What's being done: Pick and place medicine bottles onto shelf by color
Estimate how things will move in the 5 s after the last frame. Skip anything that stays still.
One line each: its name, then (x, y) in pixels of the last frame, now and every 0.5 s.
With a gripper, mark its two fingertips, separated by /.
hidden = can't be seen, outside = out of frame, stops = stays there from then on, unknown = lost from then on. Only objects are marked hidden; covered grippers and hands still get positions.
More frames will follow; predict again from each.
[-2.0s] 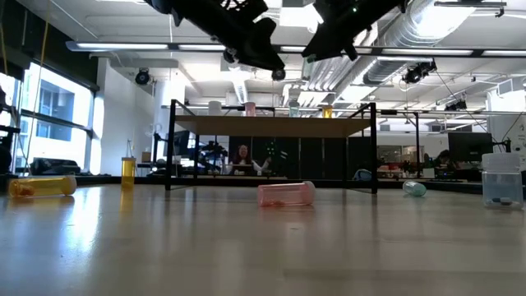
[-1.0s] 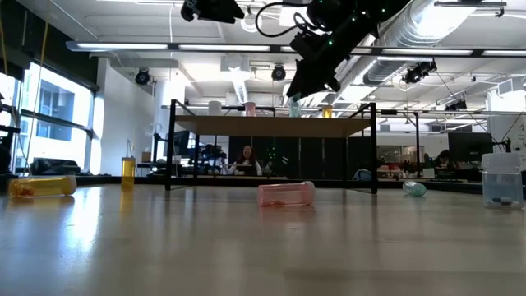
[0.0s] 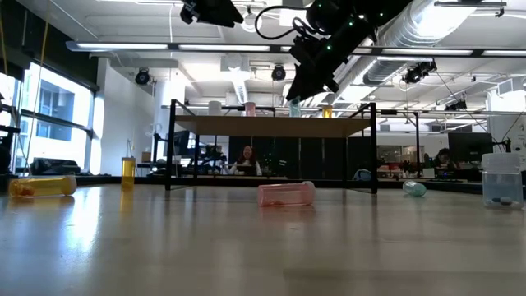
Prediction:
robot's left gripper: (234, 25)/(242, 22) (234, 26)/(242, 22) (234, 25)/(242, 22) (234, 26)/(242, 23) (229, 35)/(237, 32) (189, 46)/(196, 44) (132, 64)/(140, 60) (109, 102)/(118, 95) (105, 128)/(115, 123) (108, 148)/(118, 145) (117, 155)/(128, 151)
robot's right gripper: (288, 100)/(292, 102) (288, 100)/(292, 102) (287, 99)/(293, 103) (284, 92)/(290, 96) (283, 78)/(289, 83) (283, 68)/(289, 73) (282, 60)/(288, 65) (286, 64)/(292, 69) (286, 64)/(292, 69) (282, 60)/(289, 65) (278, 54)/(284, 60)

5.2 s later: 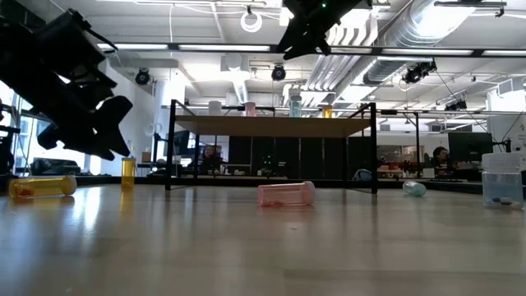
yellow medicine bottle: (128, 171) (128, 171) (128, 171) (128, 171) (129, 171) (129, 171) (133, 164) (141, 141) (153, 95) (173, 42) (188, 20)
robot's left gripper: (115, 158)/(128, 155) (116, 169)/(130, 168) (120, 178)/(135, 177) (121, 187)/(135, 188) (127, 186)/(135, 187) (129, 187)/(135, 187) (134, 182)/(140, 182) (151, 154)/(157, 153) (153, 112)/(159, 113) (184, 53)/(188, 49) (199, 34)/(200, 27)
robot's right gripper: (277, 52)/(283, 58) (277, 52)/(283, 58) (277, 52)/(283, 58) (277, 52)/(284, 59) (277, 52)/(284, 59) (277, 52)/(283, 59) (276, 52)/(283, 58) (276, 52)/(283, 58) (279, 57)/(286, 63) (271, 45)/(276, 52) (260, 10)/(261, 24)

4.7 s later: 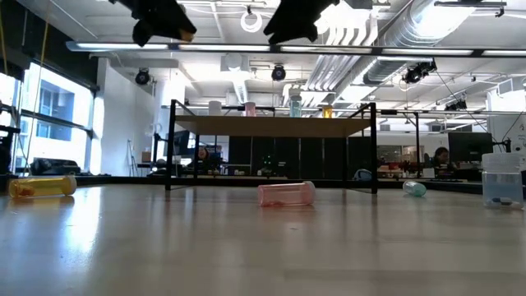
yellow medicine bottle: (182, 23) (192, 17) (179, 19) (166, 21) (161, 22) (168, 19) (176, 16) (176, 16) (190, 21) (229, 11) (276, 2)
robot's left gripper: (193, 39)/(195, 33) (202, 38)/(203, 30) (185, 52)/(183, 42) (167, 52)/(161, 40) (165, 51)/(158, 40) (169, 48)/(163, 38) (186, 42)/(181, 32) (186, 42)/(180, 32) (189, 47)/(181, 32) (196, 31)/(190, 17) (205, 40)/(205, 29)
robot's right gripper: (266, 35)/(270, 44) outside/(252, 4) outside outside outside/(186, 7) outside/(178, 17) outside/(178, 15) outside/(176, 10) (179, 0)/(184, 15) (222, 0)/(226, 11) outside

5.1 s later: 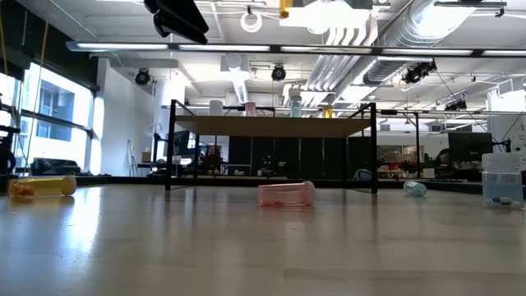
yellow medicine bottle: (286, 0) (307, 49) (328, 97) (329, 104) (333, 109) stops
robot's left gripper: (206, 43)/(206, 32) (206, 53)/(209, 45) (205, 57)/(210, 50) (213, 52)/(219, 44) (213, 52)/(219, 44) (213, 52)/(219, 44) (213, 52)/(219, 44) (206, 59)/(211, 52) (187, 67)/(188, 61) (169, 64)/(165, 54) (164, 56)/(156, 44)
robot's right gripper: outside (307, 57)/(312, 61) (320, 90)/(325, 93) (323, 97)/(328, 99) (326, 103)/(331, 105) (326, 103)/(333, 106) (323, 95)/(331, 99) (322, 77)/(329, 82) (315, 47)/(322, 58) (342, 50)/(352, 65) (429, 75)/(443, 85)

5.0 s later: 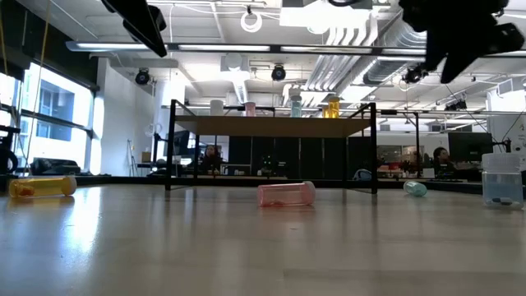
clear white-capped medicine bottle: (502, 180) (502, 180) (502, 180) (502, 180) (502, 180) (499, 180) (497, 179) (481, 146) (415, 58) hidden hidden
robot's left gripper: (164, 56)/(156, 44) (163, 55)/(156, 43) (163, 55)/(156, 42) (178, 46)/(173, 31) (177, 46)/(174, 31) (177, 46)/(174, 31) (176, 47)/(175, 31) (180, 45)/(180, 29) (208, 7)/outside outside outside
robot's right gripper: (429, 75)/(443, 85) (469, 85)/(481, 92) (523, 96)/outside outside outside (515, 192)/(511, 197) (498, 191)/(497, 195) (490, 164)/(492, 173) (395, 36)/(398, 56) outside outside

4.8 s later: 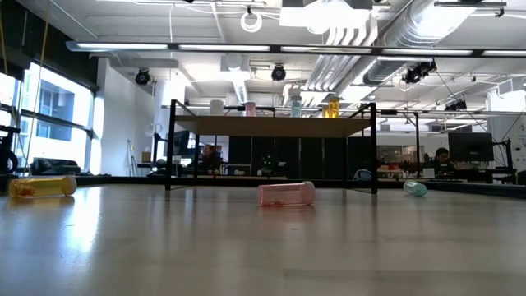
clear white-capped medicine bottle: hidden hidden (270, 12) (266, 7) (263, 3) (248, 4) (223, 4) (197, 5) (194, 27) (198, 34) (204, 15)
robot's left gripper: outside outside (260, 14)/(264, 5) (260, 18)/(266, 10) (262, 16)/(267, 9) (262, 16)/(267, 9) (244, 17)/(251, 11) (194, 14)/(204, 9) (182, 47)/(193, 44) (206, 47)/(214, 44) (203, 28)/(208, 24)
robot's right gripper: outside outside (264, 1)/(272, 16) outside/(264, 13) outside/(263, 10) outside/(264, 12) outside/(276, 13) outside/(273, 19) outside outside outside/(219, 10)

